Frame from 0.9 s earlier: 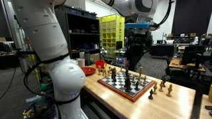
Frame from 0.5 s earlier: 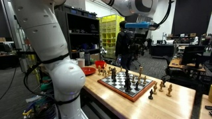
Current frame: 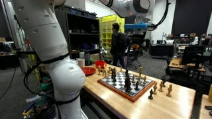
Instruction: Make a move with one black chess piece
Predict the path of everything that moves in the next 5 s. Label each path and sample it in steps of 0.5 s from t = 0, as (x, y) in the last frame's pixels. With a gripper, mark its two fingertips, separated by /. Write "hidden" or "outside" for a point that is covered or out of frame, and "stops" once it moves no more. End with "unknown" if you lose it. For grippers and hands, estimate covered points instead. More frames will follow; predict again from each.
gripper: (141, 56)/(129, 53) (132, 57)/(121, 55) (128, 59)/(117, 58) (128, 59)/(117, 58) (125, 59)/(115, 58) (120, 64)/(110, 63) (119, 69)/(110, 68) (119, 69)/(110, 68) (119, 71)/(110, 71) (120, 73)/(111, 72) (118, 75)/(113, 74)

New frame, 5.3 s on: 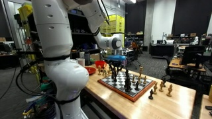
black chess pawn: (115, 77) (116, 77) (114, 75) (112, 74) (110, 76) (108, 77) stops
gripper: (117, 75)/(115, 75) (117, 74)/(115, 74) (116, 73)/(114, 72) (114, 72)/(112, 72) (111, 74)/(109, 74) (109, 75)/(108, 74) (109, 75)/(108, 75) (109, 75)/(108, 75) (110, 75)/(107, 75) (113, 74)/(105, 74) (114, 70)/(104, 69)

